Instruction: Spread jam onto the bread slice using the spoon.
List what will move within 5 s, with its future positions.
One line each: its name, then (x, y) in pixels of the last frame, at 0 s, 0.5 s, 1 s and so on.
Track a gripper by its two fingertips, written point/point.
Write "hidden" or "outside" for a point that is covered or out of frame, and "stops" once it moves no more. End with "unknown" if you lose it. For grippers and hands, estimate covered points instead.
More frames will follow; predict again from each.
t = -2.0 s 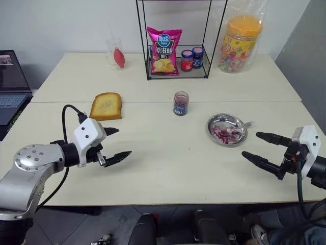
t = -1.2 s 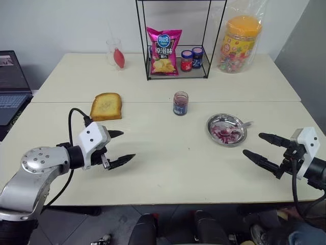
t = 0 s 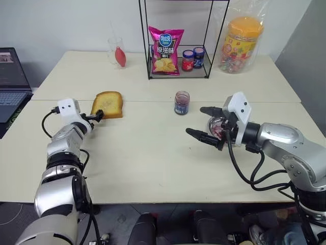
toasted bread slice: (107, 107) (107, 107) (118, 116) (131, 128) (163, 144) (167, 148) (166, 152) stops
left gripper: (92, 115)/(101, 111) (98, 115)/(105, 112) (106, 124)/(110, 121) (117, 134)/(118, 131) (146, 149)/(148, 147) (151, 156)/(153, 153) (150, 161)/(156, 160) (138, 166)/(155, 169) (129, 152)/(146, 160) (155, 123)/(165, 151) (175, 128)/(177, 159)
right gripper: (200, 109)/(186, 130) (200, 110)/(185, 132) (206, 115)/(193, 137) (214, 122)/(202, 144) (218, 138)/(210, 163) (221, 145)/(214, 171) (221, 143)/(214, 169) (218, 141)/(211, 166) (218, 138)/(210, 163) (259, 113)/(237, 122) (263, 127)/(249, 121)

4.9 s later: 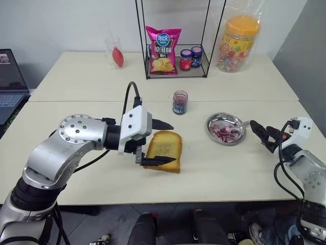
small metal spoon: (235, 129) (234, 128) (231, 127) (233, 124) (238, 111) (207, 77) (186, 79) (181, 88) (179, 94) (180, 90) (181, 89)
left gripper: (174, 128)/(176, 159) (179, 128)/(182, 159) (178, 128)/(181, 159) (175, 128)/(178, 158) (163, 116)/(172, 141) (140, 107)/(156, 126) (133, 102)/(152, 117) (131, 99)/(150, 114) (130, 98)/(149, 113) (131, 98)/(150, 114) (133, 100)/(151, 116)
right gripper: (266, 128)/(251, 121) (249, 125)/(243, 119) (241, 123)/(239, 118) (242, 118)/(241, 114) (247, 103)/(246, 99) (213, 66)/(212, 62) (186, 69)/(185, 65) (179, 81)/(179, 77) (178, 87)/(177, 84) (182, 81)/(182, 79) (184, 80)/(184, 76)

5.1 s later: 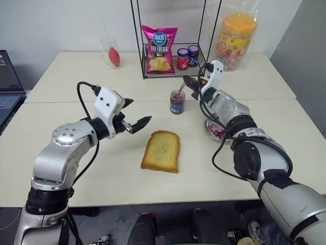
small metal spoon: (181, 89) (181, 88) (182, 87) (184, 87) (186, 86) (187, 84) (184, 86) (169, 114) (161, 133) (160, 132) (166, 133)
left gripper: (134, 100)/(152, 116) (132, 100)/(150, 115) (133, 99)/(151, 115) (134, 99)/(152, 115) (135, 98)/(153, 115) (138, 98)/(155, 115) (141, 101)/(158, 119) (133, 128)/(149, 146) (129, 144)/(144, 165) (132, 149)/(146, 172) (132, 151)/(145, 174)
right gripper: (184, 80)/(184, 76) (185, 78)/(185, 75) (188, 78)/(187, 74) (190, 79)/(190, 75) (194, 78)/(193, 74) (197, 76)/(196, 72) (195, 78)/(194, 74) (175, 102)/(174, 98) (162, 121)/(161, 118) (159, 124)/(158, 121) (170, 122)/(169, 118)

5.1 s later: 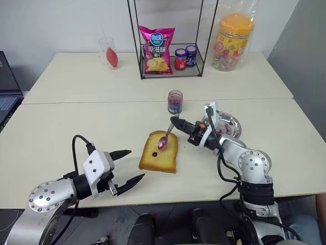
small metal spoon: (168, 133) (161, 139) (165, 137) (171, 132) (166, 142) (174, 132) (163, 138) (167, 146) (170, 140) (174, 131) (175, 132)
left gripper: (132, 151)/(145, 174) (128, 150)/(142, 171) (133, 145)/(146, 167) (135, 145)/(148, 168) (135, 151)/(147, 175) (137, 150)/(148, 173) (138, 152)/(149, 176) (139, 153)/(150, 177) (138, 153)/(149, 178) (137, 151)/(148, 176) (143, 143)/(154, 168)
right gripper: (172, 121)/(171, 118) (166, 127)/(166, 124) (170, 126)/(169, 123) (176, 122)/(175, 118) (171, 130)/(171, 126) (179, 120)/(178, 117) (169, 125)/(168, 121) (171, 134)/(170, 131) (174, 128)/(174, 125) (180, 119)/(179, 116) (180, 118)/(179, 115)

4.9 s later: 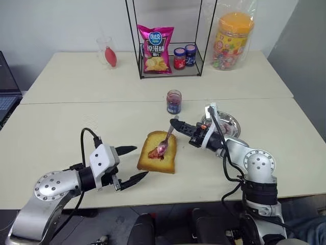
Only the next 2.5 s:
small metal spoon: (167, 137) (208, 110) (227, 112) (236, 121) (233, 127) (230, 129)
left gripper: (138, 148)/(149, 171) (166, 124)/(174, 152) (182, 119)/(189, 147) (195, 117)/(202, 144) (198, 117)/(205, 142) (199, 116)/(206, 142)
right gripper: (171, 123)/(171, 120) (214, 97)/(214, 94) (236, 104)/(235, 100) (246, 116)/(246, 112) (252, 125)/(242, 117) (255, 127)/(240, 118)

